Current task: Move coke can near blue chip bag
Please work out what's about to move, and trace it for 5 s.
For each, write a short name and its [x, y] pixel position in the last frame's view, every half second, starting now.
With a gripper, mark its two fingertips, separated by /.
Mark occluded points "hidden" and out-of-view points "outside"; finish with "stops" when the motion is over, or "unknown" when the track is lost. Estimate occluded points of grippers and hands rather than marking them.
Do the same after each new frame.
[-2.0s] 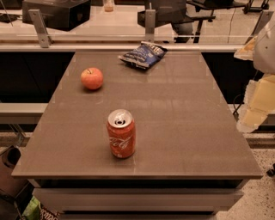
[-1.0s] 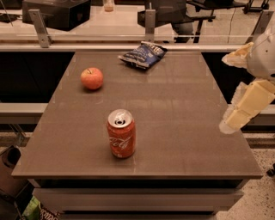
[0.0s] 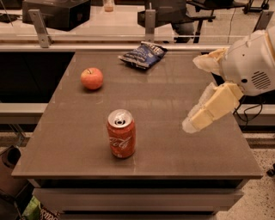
white gripper with yellow fingers: [187, 127]/[195, 61] [182, 134]/[193, 69] [174, 145]/[188, 84] [164, 146]/[176, 88] [153, 148]/[164, 93] [145, 149]/[156, 95] [141, 150]/[153, 93] [133, 152]/[145, 93] [124, 155]/[137, 94] [118, 145]/[129, 100] [116, 134]/[124, 108]

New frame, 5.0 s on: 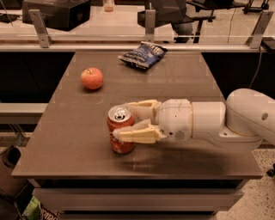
red coke can: [121, 129] [120, 130] [119, 131] [126, 117] [139, 97] [155, 82] [171, 70] [177, 61] [176, 54] [170, 57] [167, 59]
white gripper with yellow fingers: [116, 134]/[124, 108] [114, 134]/[122, 108] [113, 134]/[121, 108] [121, 120]/[129, 96] [134, 98]/[142, 77] [150, 82]/[159, 63] [167, 68]/[176, 54] [172, 57]/[181, 45] [170, 50]/[178, 40] [164, 52]/[173, 43] [161, 55]/[169, 46]

